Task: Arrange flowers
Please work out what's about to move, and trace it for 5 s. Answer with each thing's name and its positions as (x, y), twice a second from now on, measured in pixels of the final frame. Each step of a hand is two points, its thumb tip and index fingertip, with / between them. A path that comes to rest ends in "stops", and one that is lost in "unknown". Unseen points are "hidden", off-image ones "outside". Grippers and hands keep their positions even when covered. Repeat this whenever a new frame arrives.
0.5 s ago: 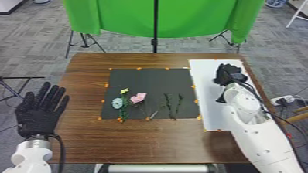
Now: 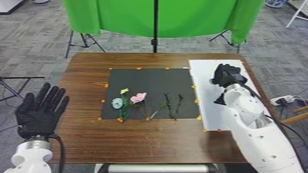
blue oval flower head: (213, 81) (189, 84) (165, 87) (153, 98) (154, 106) (157, 111) stops
right robot hand: (215, 84)/(213, 79) (191, 86)/(189, 82) (167, 89)/(165, 84) (156, 100)/(153, 94) (154, 105)/(151, 100) (175, 95)/(173, 88) (213, 79)/(215, 69) (221, 84)/(222, 77) (214, 85)/(211, 80) (184, 90)/(180, 85) (170, 98)/(166, 92)

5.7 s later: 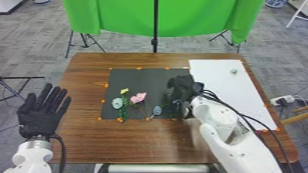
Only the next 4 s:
small teal flower: (234, 72) hidden hidden hidden hidden hidden (190, 107) stops
left robot hand: (69, 98)/(65, 90) (70, 97)/(66, 89) (72, 96)/(69, 89) (74, 96)/(70, 88) (72, 94)/(68, 87) (71, 93)/(67, 85) (70, 92)/(66, 85) (67, 91)/(62, 83) (61, 87)/(54, 80)
right robot hand: (170, 99)/(168, 86) (222, 74)/(222, 61) (228, 78)/(227, 70) (233, 83)/(230, 79) (210, 92)/(207, 88) (191, 101)/(187, 96) (187, 101)/(184, 93) (196, 89)/(198, 75) (216, 71)/(223, 51)

